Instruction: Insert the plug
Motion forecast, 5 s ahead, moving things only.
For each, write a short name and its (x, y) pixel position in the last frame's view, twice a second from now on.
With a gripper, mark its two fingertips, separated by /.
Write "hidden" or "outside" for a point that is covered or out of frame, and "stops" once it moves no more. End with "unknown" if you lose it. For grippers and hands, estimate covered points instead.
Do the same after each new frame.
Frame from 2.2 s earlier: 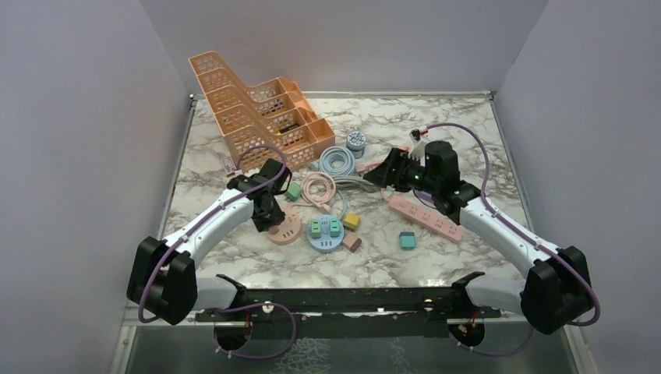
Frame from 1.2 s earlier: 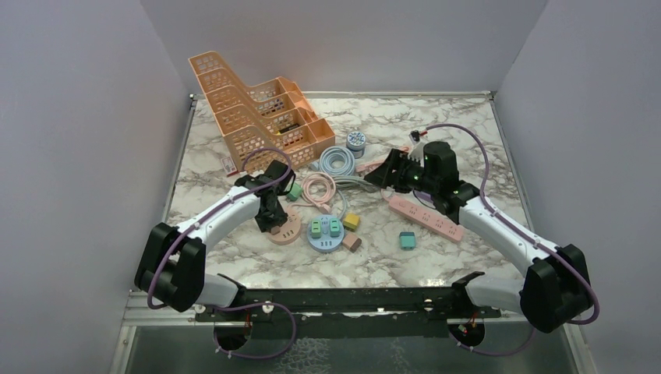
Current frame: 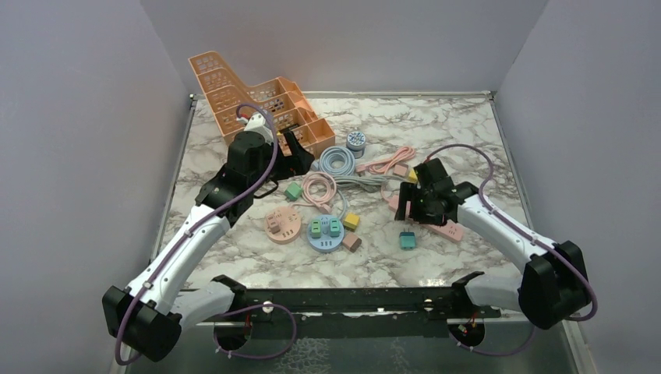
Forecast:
teal plug: (407, 240) (407, 240) (407, 240) (381, 203) (359, 171) (354, 162) (353, 163) hidden hidden hidden (290, 214)
robot's left gripper: (286, 160)/(312, 156) (297, 154)/(320, 153) (299, 155)/(322, 154) (300, 156)/(323, 155) (318, 167)/(338, 165) (339, 170)/(358, 170) (350, 164)/(357, 164) (345, 168)/(352, 167) (294, 189)/(301, 186) (283, 206)/(290, 203) (286, 211)/(293, 207)
robot's right gripper: (397, 217)/(421, 221) (399, 238)/(418, 241) (402, 234)/(417, 236) (379, 195)/(389, 200) (356, 157)/(360, 168) (352, 154)/(355, 167) (352, 157)/(355, 170) (354, 158)/(363, 179) (367, 161)/(379, 179) (373, 163)/(387, 180) (375, 167)/(389, 184)

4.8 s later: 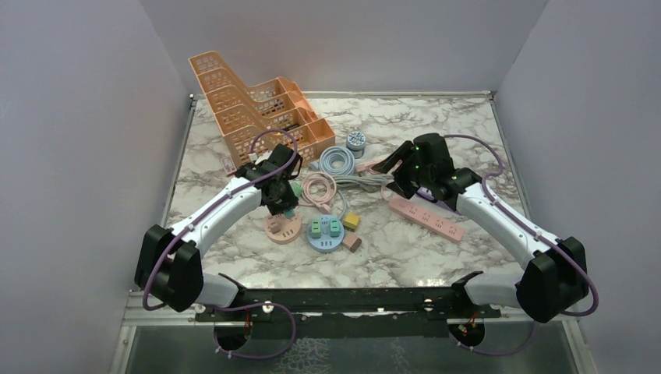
robot's left gripper: (285, 210)/(292, 207) (287, 215)/(294, 212) (287, 216)/(294, 213) (286, 215)/(293, 213) (287, 219)/(294, 216) (288, 221)/(295, 218) (287, 217)/(301, 212) (287, 185)/(310, 179) (294, 163)/(316, 161) (298, 155)/(320, 155) (303, 159)/(326, 162)
robot's right gripper: (375, 168)/(389, 184) (376, 167)/(390, 183) (376, 167)/(390, 183) (377, 167)/(391, 183) (378, 167)/(391, 183) (378, 168)/(392, 183) (385, 163)/(405, 174) (375, 176)/(395, 174) (346, 217)/(367, 212) (345, 218)/(366, 216) (349, 223)/(370, 222)

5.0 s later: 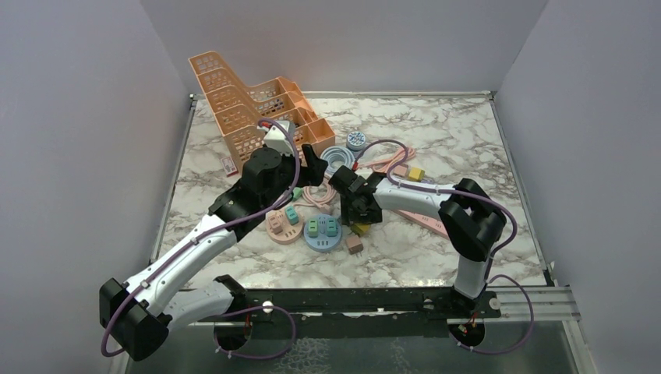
yellow plug: (360, 227) (362, 225) (363, 224) hidden (362, 161) (355, 157) (350, 154) (348, 167) (354, 177) (355, 179) (366, 170)
robot's left gripper: (303, 159)/(326, 162) (306, 162)/(330, 164) (307, 163)/(333, 166) (319, 179)/(345, 186) (344, 171)/(363, 184) (342, 163)/(357, 169) (347, 161)/(349, 162) (344, 171)/(348, 175) (351, 175)/(355, 181) stops
robot's right gripper: (349, 223)/(370, 222) (351, 226)/(375, 226) (356, 226)/(373, 227) (356, 180)/(373, 184) (356, 166)/(368, 174) (346, 160)/(355, 170) (337, 157)/(348, 172) (348, 145)/(361, 157) (349, 169)/(354, 176) stops

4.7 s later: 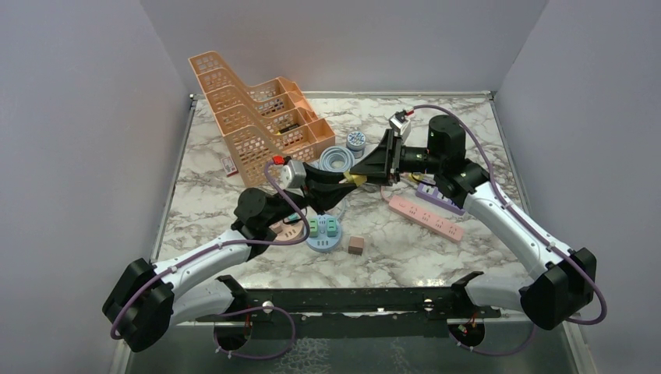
yellow plug: (355, 179) (373, 164) (420, 177) (432, 183) (429, 182) (427, 180) (428, 184) hidden hidden hidden hidden
purple power strip: (442, 198) (442, 198) (442, 198) (442, 198) (442, 198) (443, 197) (443, 202) (440, 207) (435, 209) (429, 211) hidden
robot's left gripper: (352, 175)/(355, 181) (339, 166)/(354, 184) (311, 169)/(336, 178) (312, 174)/(338, 182) (314, 168)/(341, 176) (313, 167)/(340, 176) (309, 165)/(337, 174) stops
robot's right gripper: (351, 172)/(354, 178) (363, 157)/(372, 160) (424, 170)/(436, 174) (432, 180)/(445, 184) (430, 176)/(442, 180) (429, 175)/(441, 177) (428, 176)/(440, 179) (428, 182)/(440, 187) (420, 185)/(432, 189) (413, 188)/(424, 193) (415, 190)/(425, 197)

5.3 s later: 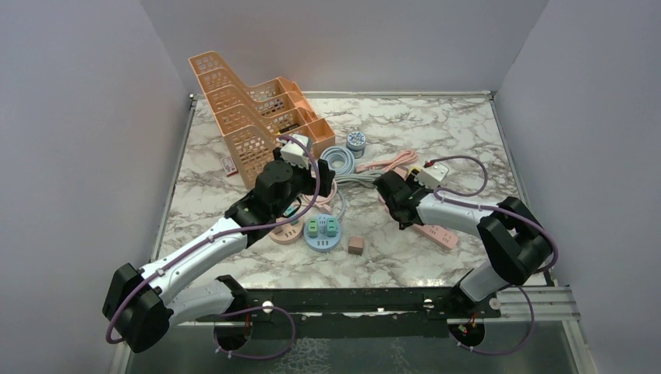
yellow plug: hidden hidden (419, 195) hidden hidden hidden (424, 186) stops
pink plug: (401, 170) hidden (399, 172) (399, 172) hidden (399, 172) hidden hidden hidden (400, 172) (388, 156)
robot's right gripper: (414, 189)/(424, 196) (407, 191)/(424, 200) (411, 183)/(431, 190) (404, 197)/(410, 199) (407, 201)/(414, 203) (399, 188)/(414, 192) (391, 168)/(406, 174) (395, 173)/(411, 180) (396, 169)/(411, 177) (398, 169)/(408, 175) (390, 154)/(402, 156)

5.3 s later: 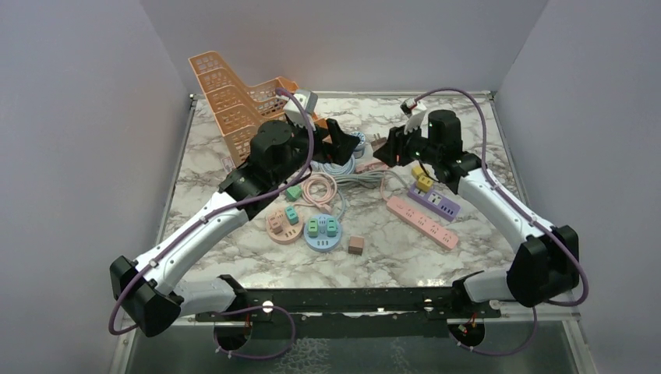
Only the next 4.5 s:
pink plug: (379, 145) (383, 155) (380, 158) (374, 147) (368, 126) (372, 128) (371, 130) (367, 128) (377, 147) (396, 186)
robot's left gripper: (332, 132)/(359, 139) (361, 155)/(383, 159) (374, 164)/(379, 164) (355, 155)/(360, 155) (363, 132)/(365, 134) (367, 134)/(369, 136) (367, 135)/(369, 138) (364, 137)/(367, 140) (315, 151)/(334, 156) (270, 156)/(295, 155)
robot's right gripper: (376, 153)/(386, 148) (376, 166)/(382, 153) (376, 169)/(381, 155) (377, 166)/(389, 144) (388, 126)/(398, 118) (377, 124)/(377, 120) (374, 129)/(373, 126) (368, 129)/(368, 128) (372, 139)/(376, 135) (401, 190)/(405, 185)

